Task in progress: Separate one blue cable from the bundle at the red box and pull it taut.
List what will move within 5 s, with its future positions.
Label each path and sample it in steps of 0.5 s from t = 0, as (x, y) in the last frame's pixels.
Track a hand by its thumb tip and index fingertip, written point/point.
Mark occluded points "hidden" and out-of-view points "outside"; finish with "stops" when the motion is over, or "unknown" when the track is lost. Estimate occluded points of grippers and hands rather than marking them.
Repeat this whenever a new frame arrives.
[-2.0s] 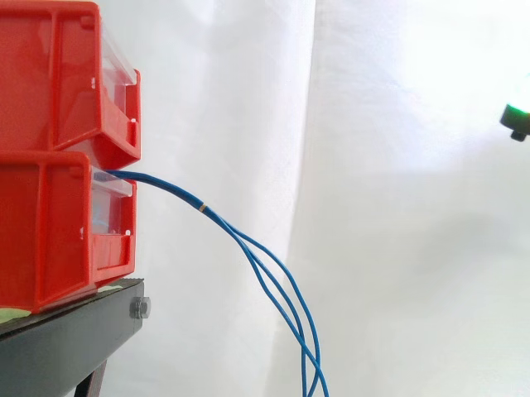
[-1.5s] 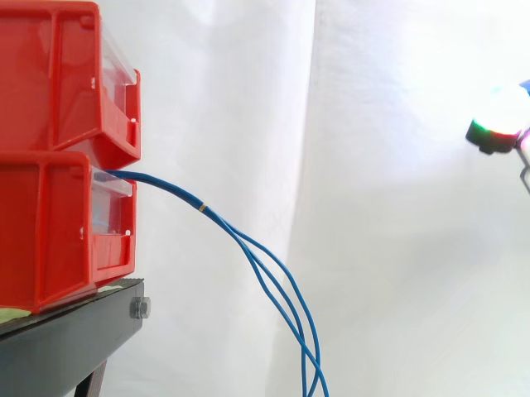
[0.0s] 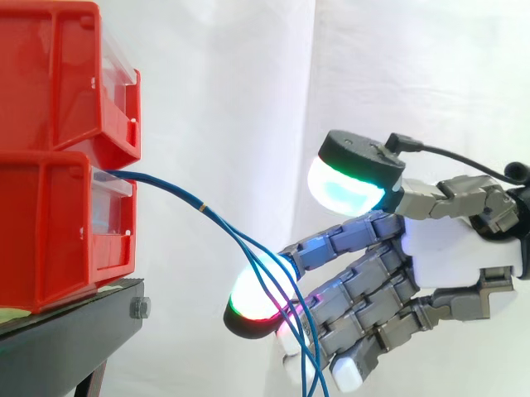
blue cable with yellow marker: (258, 245) (257, 246) (261, 243) (267, 239) (264, 241) (263, 242) (271, 236) (279, 229) (283, 226) (280, 229) (287, 227)
plain blue cable: (247, 252) (246, 253) (252, 252) (260, 250) (255, 251) (253, 251) (264, 246) (272, 242) (277, 241) (281, 241) (281, 238)
plain blue cable: (251, 252) (250, 253) (253, 250) (258, 247) (256, 250) (255, 250) (264, 242) (273, 236) (277, 233) (277, 232) (282, 232)
five-fingered robot hand: (340, 198)/(262, 271) (323, 210)/(236, 285) (304, 202)/(218, 267) (289, 182)/(215, 232) (284, 190)/(213, 238) (279, 199)/(213, 240) (277, 210)/(225, 230) (275, 206)/(234, 222) (274, 196)/(237, 220) (274, 208)/(238, 218) (283, 189)/(242, 220)

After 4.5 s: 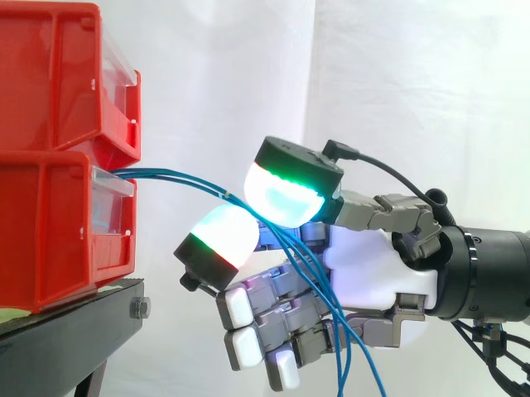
blue cable with yellow marker: (280, 229) (287, 227) (281, 222) (282, 220) (283, 218) (289, 218) (295, 219) stops
plain blue cable: (281, 241) (281, 238) (279, 229) (284, 227) (288, 224) (291, 226) (294, 228) (294, 229) (295, 229) (299, 229) (302, 231)
plain blue cable: (277, 232) (282, 232) (279, 224) (280, 220) (281, 216) (287, 218) (293, 221) stops
five-fingered robot hand: (274, 208)/(238, 218) (283, 189)/(242, 220) (277, 202)/(243, 209) (275, 196)/(245, 207) (273, 191)/(247, 205) (286, 200)/(251, 207) (298, 209)/(256, 210) (291, 204)/(257, 209) (293, 206)/(259, 209) (301, 213)/(263, 212) (290, 203)/(265, 213)

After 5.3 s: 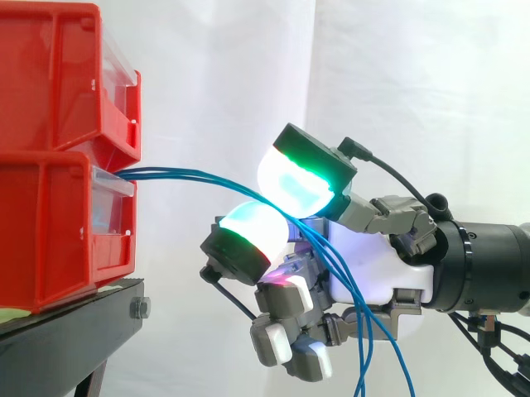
plain blue cable: (304, 232) (267, 239) (252, 241) stops
plain blue cable: (294, 222) (302, 221) (305, 220) (305, 221) (303, 222) (302, 222) (300, 222) (296, 221) (300, 221) (305, 222) (305, 223)
five-fingered robot hand: (284, 197)/(266, 214) (311, 228)/(273, 215) (313, 217)/(273, 215) (292, 196)/(272, 216) (285, 195)/(273, 217) (292, 199)/(273, 216) (298, 204)/(273, 215) (298, 208)/(273, 215) (296, 200)/(272, 215) (293, 192)/(272, 215) (293, 195)/(273, 216)

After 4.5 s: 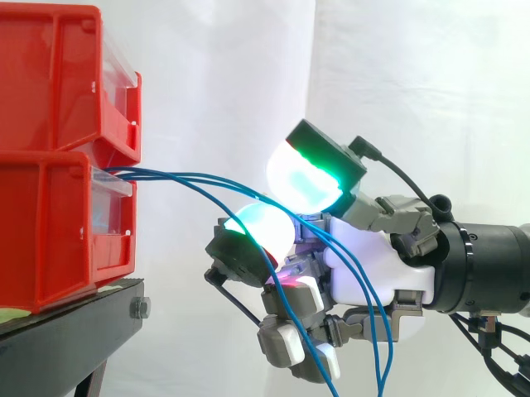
blue cable with yellow marker: (301, 221) (300, 221) (299, 222) (300, 222) (301, 222) (302, 224) (307, 224) (310, 219) (313, 213) (313, 205) (303, 214)
plain blue cable: (305, 222) (305, 223) (306, 225) (280, 234) (242, 247) stops
five-fingered robot hand: (293, 192)/(272, 215) (293, 195)/(273, 216) (294, 198)/(274, 216) (303, 215)/(276, 217) (308, 217)/(276, 218) (288, 192)/(275, 218) (280, 195)/(276, 217) (284, 191)/(278, 214) (291, 187)/(283, 209) (298, 178)/(283, 201) (301, 186)/(268, 208)

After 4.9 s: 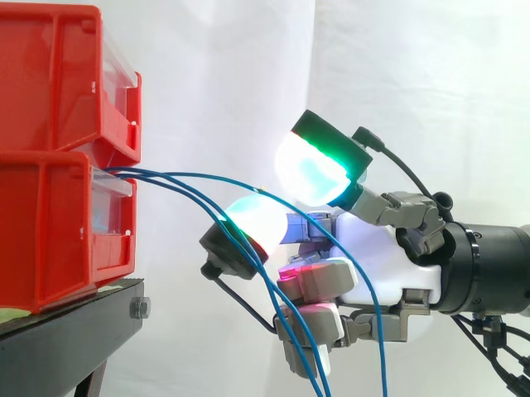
blue cable with yellow marker: (302, 213) (306, 217) (310, 221) (308, 222) (297, 218) (298, 220) (299, 220) (313, 215) (318, 210) (323, 218) (342, 216)
five-fingered robot hand: (301, 184)/(267, 208) (300, 190)/(269, 208) (299, 196)/(271, 209) (298, 201)/(273, 209) (299, 202)/(273, 210) (300, 203)/(274, 211) (315, 212)/(290, 221) (338, 213)/(314, 225) (341, 207)/(316, 220) (357, 219)/(333, 232) (394, 222)/(371, 237)

